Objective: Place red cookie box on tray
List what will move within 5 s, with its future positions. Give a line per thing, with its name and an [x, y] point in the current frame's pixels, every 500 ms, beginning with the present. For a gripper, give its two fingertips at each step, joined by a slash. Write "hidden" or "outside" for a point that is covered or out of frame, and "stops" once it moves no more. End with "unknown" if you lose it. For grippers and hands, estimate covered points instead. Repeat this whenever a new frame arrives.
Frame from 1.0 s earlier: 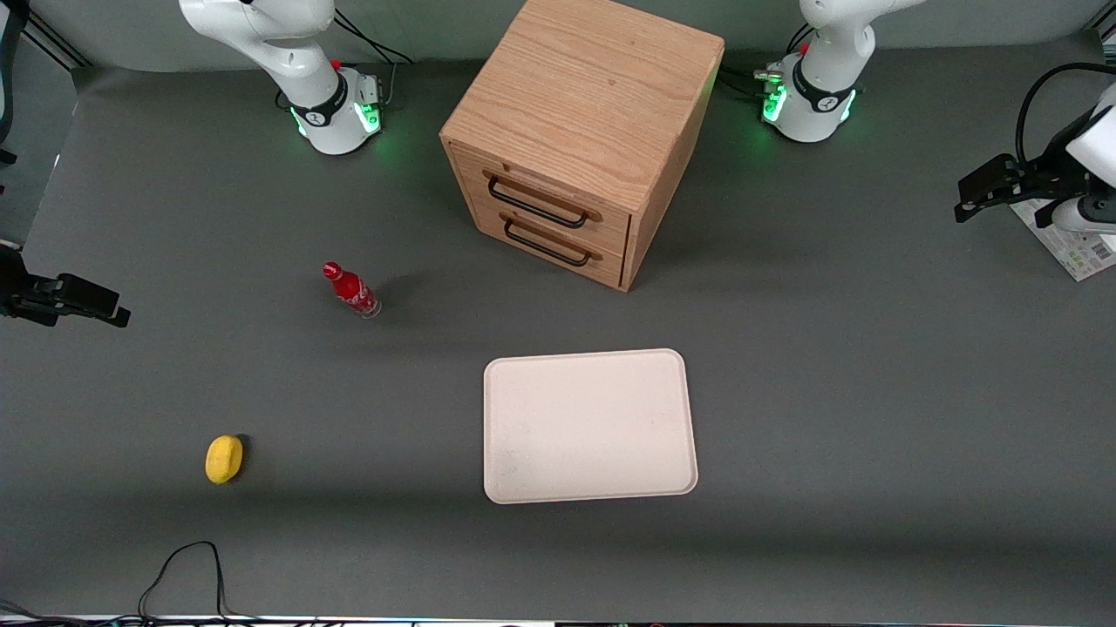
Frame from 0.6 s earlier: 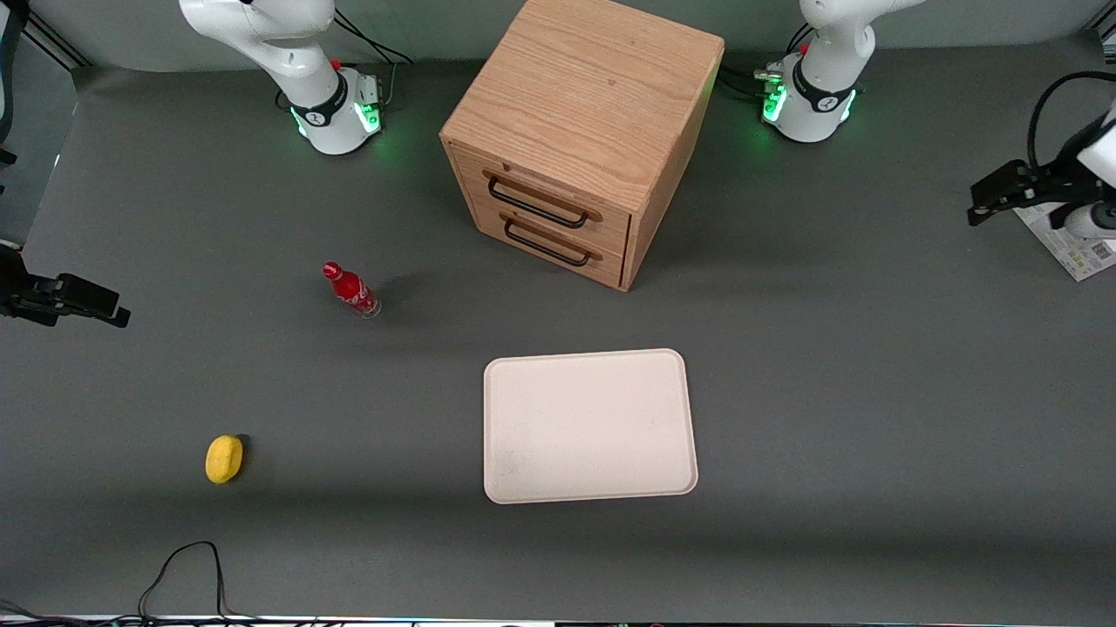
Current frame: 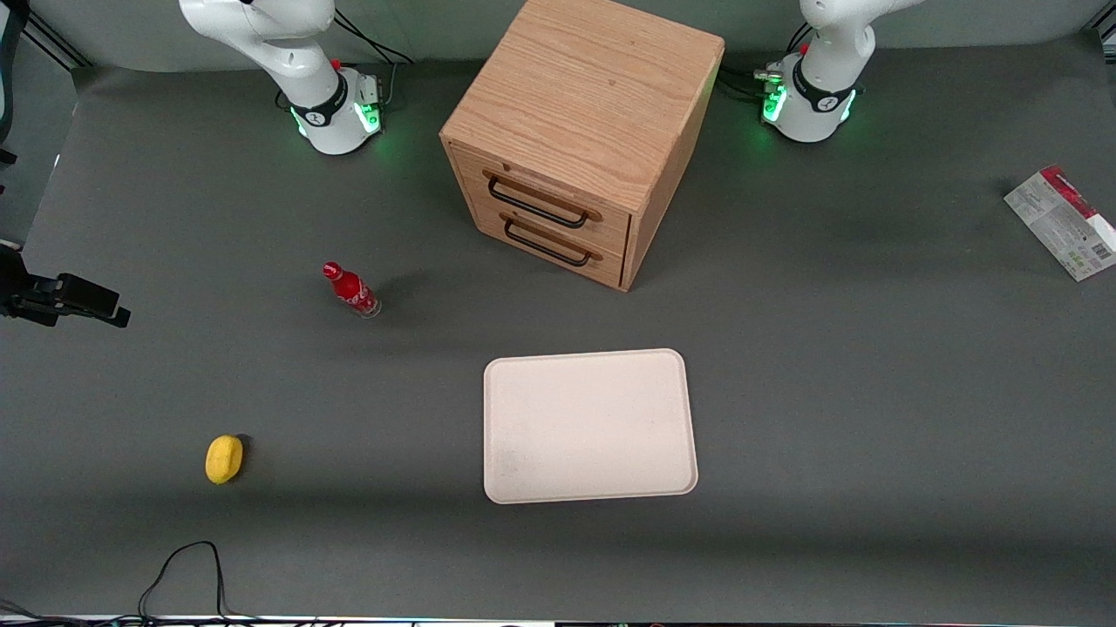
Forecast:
red and white cookie box: [1064, 223] [1064, 223] [1064, 223] [1065, 227] [1066, 232] [1072, 245] [1095, 298] [1035, 344] [884, 369] [750, 401] [687, 413]
gripper: outside outside [1105, 240]/outside [1068, 240]/[1099, 219] [1064, 233]/[1072, 227] [1079, 248]/[1081, 248] [1113, 306]/outside [1046, 350]/[1049, 350] [869, 374]/[872, 375] [733, 406]/[736, 406] [680, 423]/[682, 423]

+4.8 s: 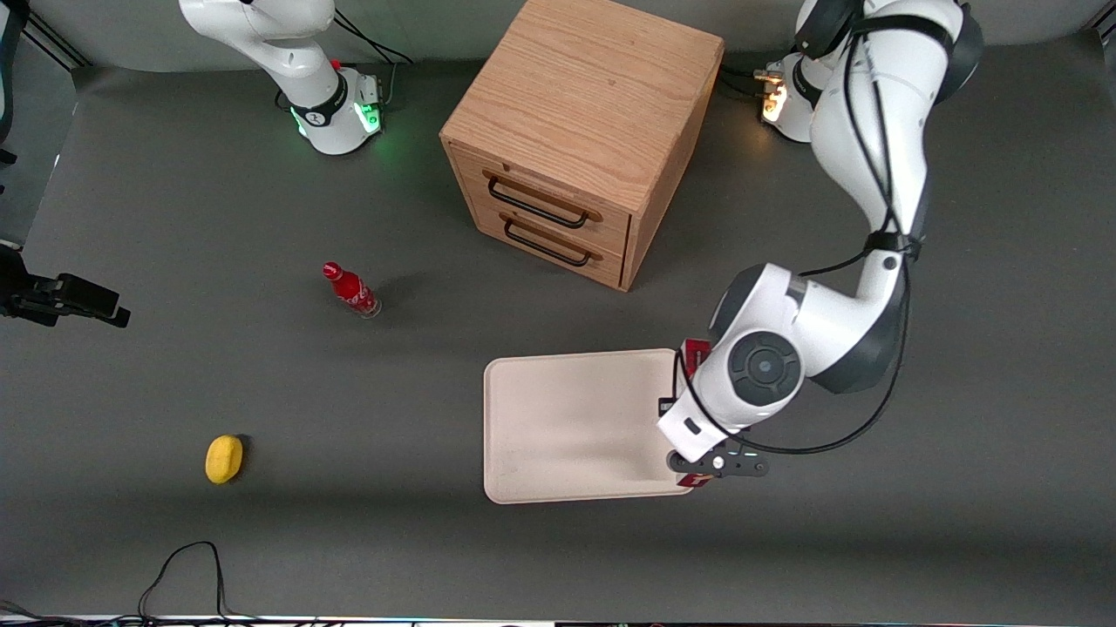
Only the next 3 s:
red and white cookie box: [696, 413] [671, 415] stops
gripper: [691, 418]/[693, 418] [669, 419]/[672, 419] [655, 422]/[680, 421] [666, 435]/[723, 431] [842, 400]/[907, 392] [952, 310]/[1022, 297] [956, 231]/[1032, 222]

